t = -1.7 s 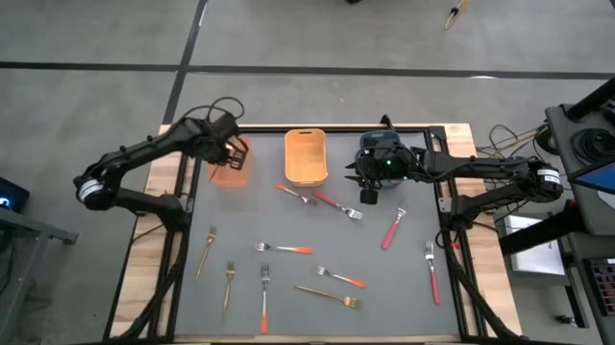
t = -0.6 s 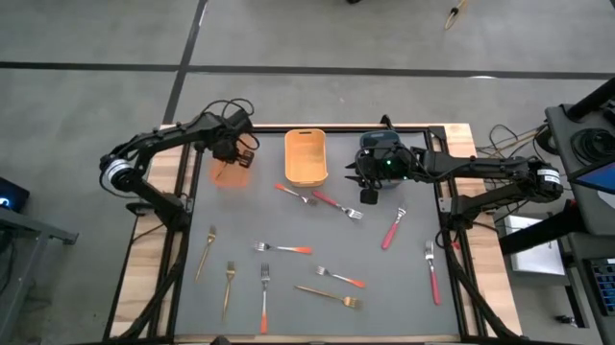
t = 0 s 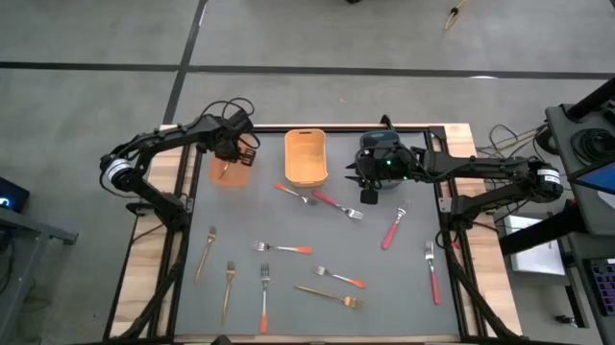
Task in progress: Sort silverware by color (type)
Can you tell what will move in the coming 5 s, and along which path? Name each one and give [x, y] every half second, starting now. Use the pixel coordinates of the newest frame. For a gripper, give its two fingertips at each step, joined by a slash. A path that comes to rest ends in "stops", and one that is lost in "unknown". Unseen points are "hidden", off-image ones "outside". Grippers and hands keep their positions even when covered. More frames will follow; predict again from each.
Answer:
robot's left gripper: [232, 159]/[232, 159] [230, 158]/[231, 158] [229, 161]/[229, 161] [229, 162]/[229, 162] [229, 162]/[230, 162] [228, 162]/[230, 163] [229, 158]/[232, 160] [256, 153]/[259, 156] [269, 177]/[271, 181] [280, 178]/[281, 182] [279, 175]/[280, 180]
robot's right gripper: [345, 176]/[346, 169] [345, 176]/[346, 169] [345, 176]/[346, 169] [345, 176]/[345, 169] [345, 176]/[346, 169] [345, 176]/[346, 169] [345, 177]/[346, 169] [345, 179]/[347, 172] [343, 196]/[345, 190] [343, 202]/[346, 198] [355, 217]/[359, 214]

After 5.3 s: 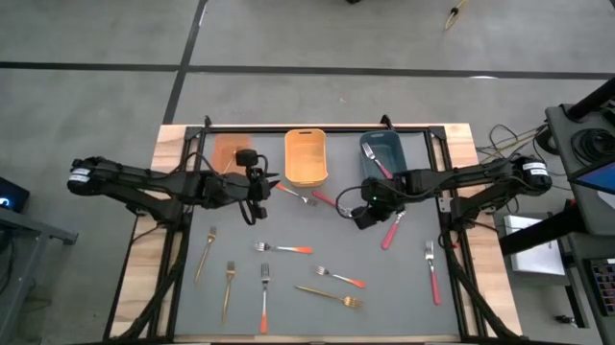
orange-handled fork: [340, 277] [340, 277] [340, 277] [340, 277] [340, 277] [340, 277] [340, 277] [340, 277] [340, 277] [340, 277] [334, 265]
robot's right gripper: [361, 224]/[365, 223] [362, 243]/[365, 241] [338, 242]/[339, 239] [329, 247]/[330, 242] [336, 268]/[336, 262] [330, 271]/[331, 265] [329, 275]/[330, 263] [337, 276]/[338, 266] [344, 281]/[345, 272] [342, 276]/[342, 276] [339, 267]/[339, 267]

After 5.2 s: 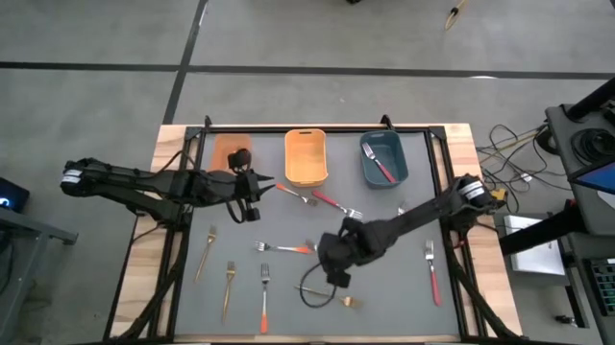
orange-handled fork: [331, 257] [317, 202] [313, 154] [299, 135] [302, 144] [306, 152] [307, 156] [307, 156] stops
robot's left gripper: [274, 179]/[275, 183] [269, 170]/[270, 175] [264, 162]/[266, 166] [260, 160]/[262, 164] stops
robot's right gripper: [335, 252]/[335, 252] [322, 204]/[322, 204] [319, 155]/[319, 155] [300, 140]/[301, 140] [308, 154]/[309, 154] [308, 162]/[309, 162] stops

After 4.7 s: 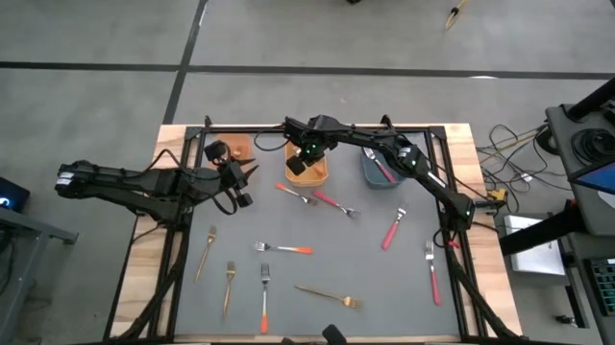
robot's left gripper: [255, 160]/[257, 164] [255, 160]/[257, 164] [255, 160]/[257, 164] [255, 160]/[257, 164] [257, 163]/[259, 167] [266, 181]/[268, 185] [271, 192]/[273, 197] [276, 193]/[277, 197] [278, 182]/[280, 187] [282, 175]/[283, 179] [279, 163]/[280, 167]
robot's right gripper: [310, 162]/[310, 162] [309, 163]/[309, 163] [309, 163]/[310, 162] [305, 161]/[310, 157] [301, 167]/[303, 163] [306, 195]/[306, 191] [323, 211]/[324, 206] [344, 214]/[345, 211] [363, 207]/[364, 205] [385, 211]/[387, 210] [398, 225]/[400, 224]

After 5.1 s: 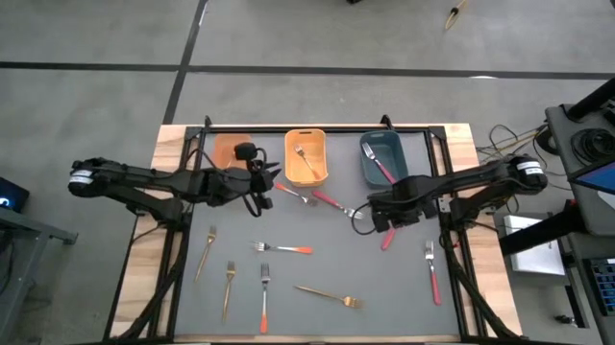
red-handled fork: [394, 227] [394, 227] [394, 227] [394, 227] [393, 228] [389, 232] [377, 228] [366, 210] [366, 191] [367, 173] [369, 158]
robot's right gripper: [400, 225]/[402, 224] [397, 221]/[404, 220] [395, 219]/[404, 219] [392, 222]/[401, 222] [394, 223]/[396, 223] [388, 228]/[389, 228] [368, 225]/[369, 225] [360, 201]/[361, 200] [360, 170]/[360, 170] [359, 153]/[360, 152] [369, 152]/[370, 151]

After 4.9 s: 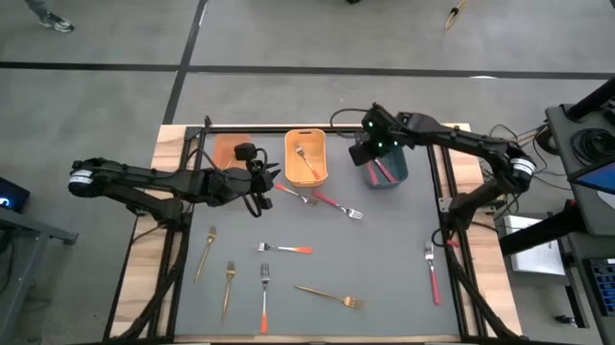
red-handled fork: [367, 158] [377, 158] [385, 158] [385, 159] [384, 161] [381, 163] stops
robot's right gripper: [364, 153]/[365, 153] [378, 151]/[379, 151] [383, 158]/[383, 157] [383, 156]/[383, 156] [381, 160]/[382, 160] [377, 160]/[377, 159] [379, 160]/[379, 160] [378, 163]/[379, 163] [376, 162]/[377, 161] stops

